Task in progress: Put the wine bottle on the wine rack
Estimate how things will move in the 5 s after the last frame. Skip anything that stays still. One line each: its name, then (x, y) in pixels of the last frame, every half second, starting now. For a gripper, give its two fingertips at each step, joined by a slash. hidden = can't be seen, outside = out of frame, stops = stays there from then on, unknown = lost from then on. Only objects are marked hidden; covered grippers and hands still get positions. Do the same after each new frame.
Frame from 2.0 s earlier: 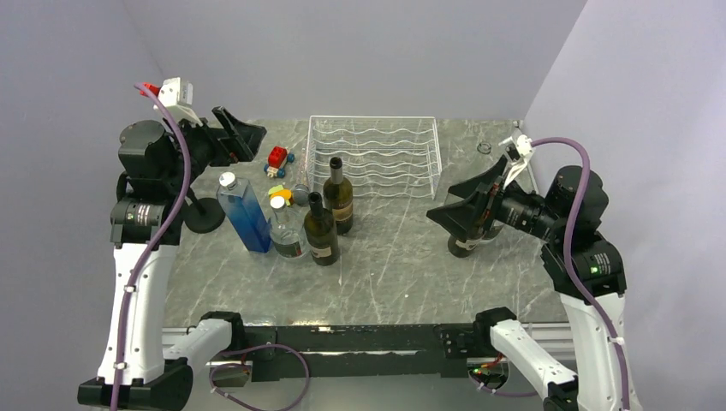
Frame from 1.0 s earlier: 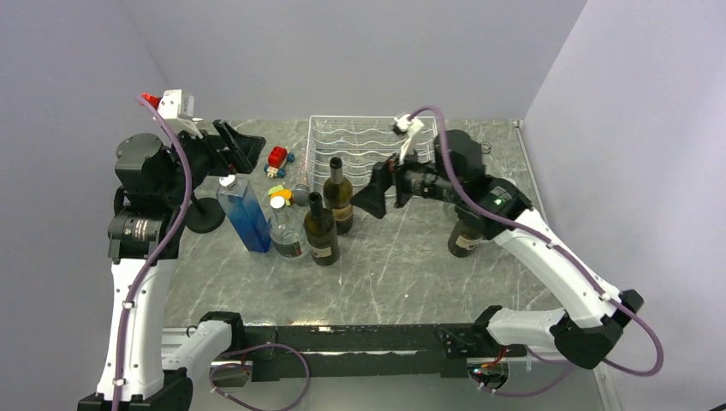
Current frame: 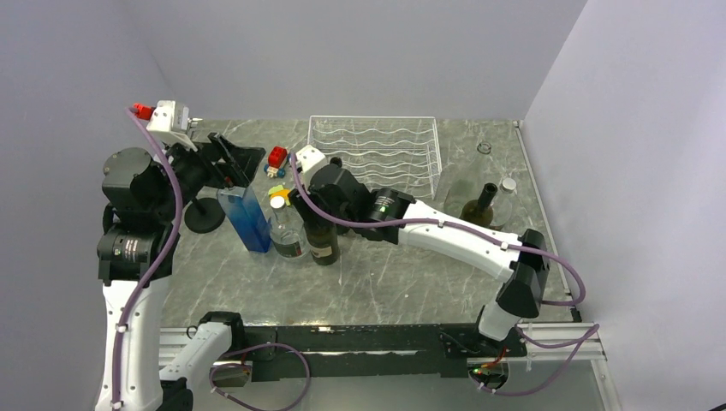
dark wine bottle with cream label: (321, 233) (321, 233) (344, 235) (370, 235) (383, 249) (386, 257) (383, 259) (380, 260) (383, 260) (377, 250) (366, 255)
robot's left gripper: (228, 145)/(263, 149) (231, 149)/(265, 156) (264, 160)/(287, 181) (335, 189)/(345, 216) (370, 228)/(372, 262) (383, 244)/(386, 280) (389, 244)/(393, 278) (393, 248)/(398, 281) (396, 258)/(399, 289) (388, 244)/(396, 273) (359, 249)/(365, 282)
robot's right gripper: (301, 214)/(319, 199) (307, 209)/(317, 201) (330, 213)/(340, 205) (376, 200)/(386, 193) (386, 206)/(395, 197) (382, 207)/(391, 199) (378, 207)/(385, 199) (381, 209)/(389, 201) (382, 208)/(390, 200) (389, 203)/(413, 177) (404, 196)/(433, 172)

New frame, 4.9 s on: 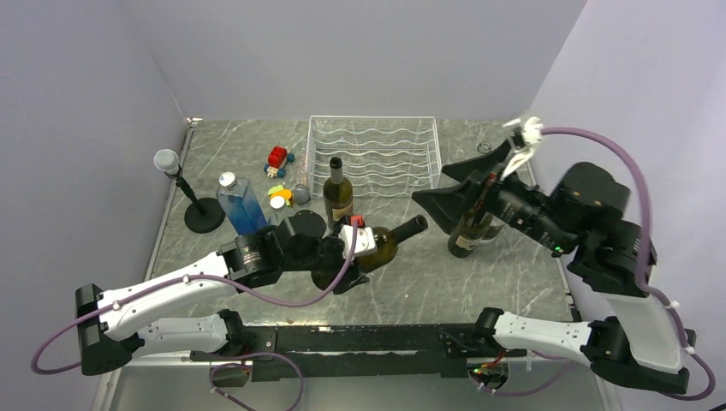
dark wine bottle with cream label: (366, 253) (359, 268) (358, 275) (357, 273) (357, 271) (357, 270) (362, 261) (375, 262) (399, 254) (415, 232) (419, 216)
robot's left gripper: (361, 247)/(369, 279) (350, 253)/(354, 286) (346, 255)/(348, 287) (345, 247)/(348, 279) (344, 244)/(347, 275) (340, 246)/(343, 277) (343, 236)/(353, 273) (341, 241)/(352, 280) (326, 224)/(352, 259) (328, 217)/(360, 244) (326, 218)/(358, 242)
robot's right gripper: (410, 192)/(439, 168) (393, 240)/(404, 227) (392, 277)/(404, 259) (386, 291)/(397, 272) (383, 292)/(392, 279) (385, 292)/(391, 283) (389, 286)/(396, 277) (403, 290)/(411, 281) (424, 285)/(434, 278) (431, 263)/(442, 260) (427, 248)/(438, 246)

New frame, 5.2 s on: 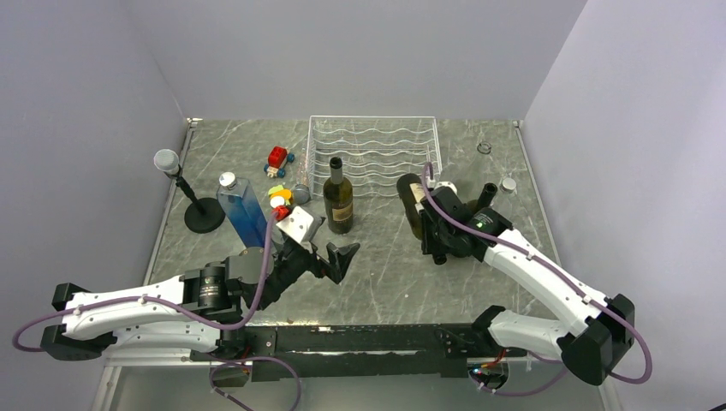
dark wine bottle with cream label: (419, 212) (418, 213) (422, 211) (423, 198) (421, 186) (418, 179) stops
robot's left gripper: (325, 219)/(358, 243) (322, 220)/(356, 241) (323, 219)/(357, 241) (331, 223)/(364, 246) (334, 224)/(365, 248) (334, 227)/(366, 250) (335, 227)/(367, 251) (330, 223)/(364, 245) (316, 219)/(351, 238) (302, 219)/(335, 236) (287, 221)/(317, 237)
robot's right gripper: (425, 246)/(436, 245) (423, 246)/(434, 245) (421, 245)/(431, 245) (414, 231)/(425, 231) (417, 218)/(427, 219) (413, 210)/(422, 211) (407, 198)/(429, 201) (403, 189)/(433, 194) (387, 174)/(418, 167) (337, 194)/(362, 173) (321, 181)/(343, 167)

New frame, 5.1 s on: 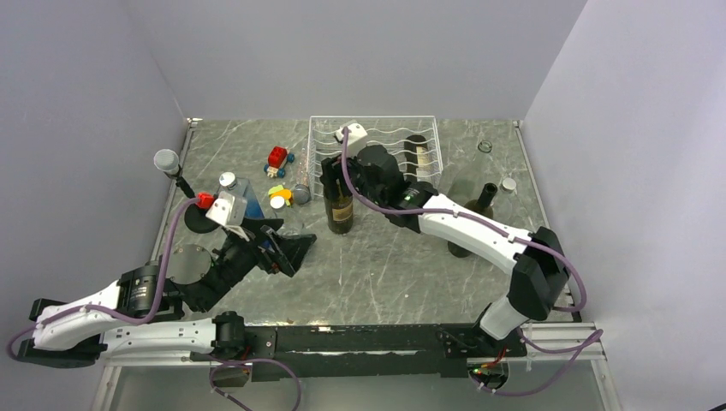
olive wine bottle with brown label and silver neck: (338, 200) (340, 201) (357, 217) (366, 237) (367, 250) (364, 254) (373, 263) (374, 273) (368, 278) (364, 279) (362, 281)
robot's left gripper: (284, 221)/(315, 234) (282, 221)/(314, 234) (317, 234)/(346, 256) (344, 249)/(369, 276) (354, 253)/(377, 281) (360, 259)/(379, 283) (357, 265)/(371, 295) (347, 264)/(353, 296) (340, 257)/(344, 289) (337, 258)/(340, 289) (334, 260)/(336, 290)
robot's right gripper: (321, 178)/(342, 166) (329, 174)/(339, 168) (348, 182)/(358, 176) (366, 196)/(375, 190) (362, 209)/(369, 202) (364, 211)/(371, 204) (370, 215)/(392, 194) (382, 227)/(400, 210) (386, 270)/(396, 253) (386, 292)/(395, 273) (386, 303)/(393, 286)

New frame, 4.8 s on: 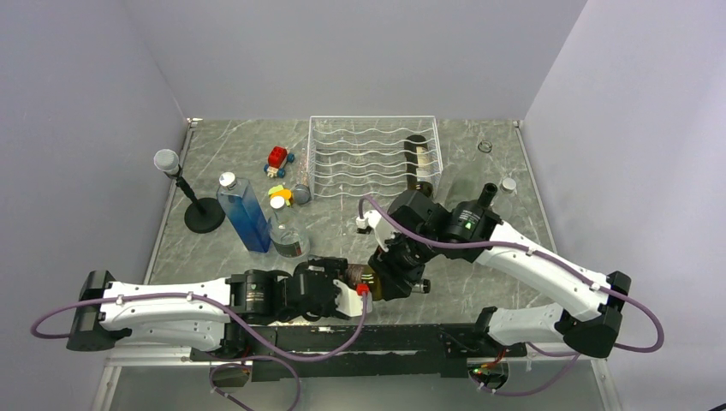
olive wine bottle with brown label and silver neck: (363, 280) (360, 281) (359, 280) (364, 266) (380, 246) (396, 236) (396, 221) (398, 213) (395, 197) (388, 181) (387, 174)
robot's left gripper: (335, 259)/(337, 290) (333, 259)/(335, 289) (329, 256)/(332, 289) (336, 250)/(343, 286) (335, 249)/(346, 285) (333, 233)/(357, 269) (342, 234)/(366, 269) (325, 225)/(352, 259) stops
robot's right gripper: (384, 298)/(392, 281) (386, 306)/(391, 291) (387, 302)/(391, 292) (396, 293)/(402, 283) (405, 277)/(413, 268) (414, 270)/(423, 265) (407, 254)/(417, 251) (404, 246)/(414, 245) (393, 230)/(403, 230) (383, 211)/(393, 211) (380, 201)/(389, 202)

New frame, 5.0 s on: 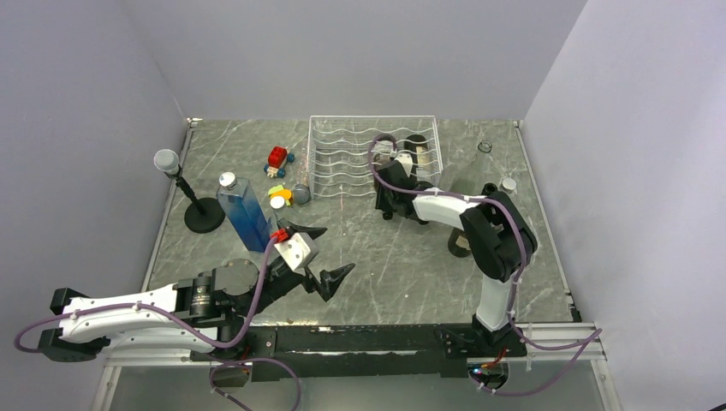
clear glass wine bottle: (467, 187) (467, 187) (467, 187) (467, 187) (467, 187) (467, 187) (467, 178) (465, 160) (448, 165) (388, 228) (367, 259)
robot's left gripper: (327, 230)/(354, 263) (328, 231)/(354, 264) (329, 231)/(355, 265) (333, 234)/(359, 268) (325, 226)/(355, 255) (326, 227)/(357, 255) (320, 225)/(352, 251) (314, 222)/(349, 242) (315, 223)/(350, 243) (321, 232)/(353, 254) (333, 253)/(359, 277)
robot's right gripper: (380, 202)/(389, 203) (373, 195)/(397, 198) (382, 174)/(413, 175) (431, 143)/(470, 145) (471, 147)/(505, 153) (468, 154)/(489, 157) (473, 153)/(486, 156) (480, 132)/(493, 134) (467, 112)/(482, 111) (402, 188)/(412, 182) (372, 227)/(380, 219)

